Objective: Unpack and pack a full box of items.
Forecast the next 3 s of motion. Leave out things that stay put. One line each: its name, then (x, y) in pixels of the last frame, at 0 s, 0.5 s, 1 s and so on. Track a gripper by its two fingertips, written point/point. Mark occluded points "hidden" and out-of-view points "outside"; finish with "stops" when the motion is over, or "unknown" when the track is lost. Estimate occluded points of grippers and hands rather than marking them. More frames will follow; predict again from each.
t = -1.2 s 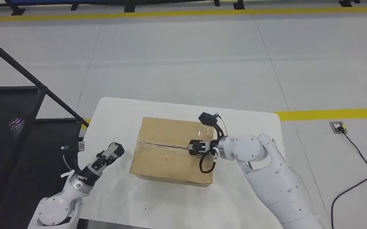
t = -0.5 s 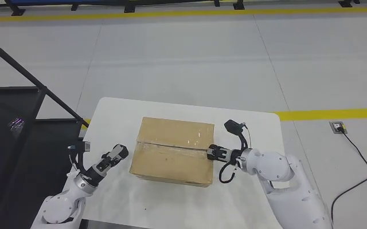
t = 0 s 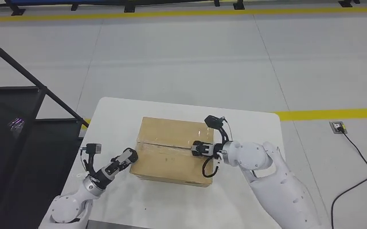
robot's left gripper: (134, 151)/(129, 151) (103, 151)/(92, 152) (85, 162)/(70, 165) (80, 164)/(64, 167) (78, 167)/(60, 169) (78, 167)/(60, 170) (80, 163)/(63, 167)
robot's right gripper: (191, 147)/(191, 147) (164, 145)/(164, 145) (143, 143)/(143, 143) (132, 139)/(132, 139) (126, 140)/(126, 140) (118, 137)/(118, 137) (117, 120)/(118, 119)

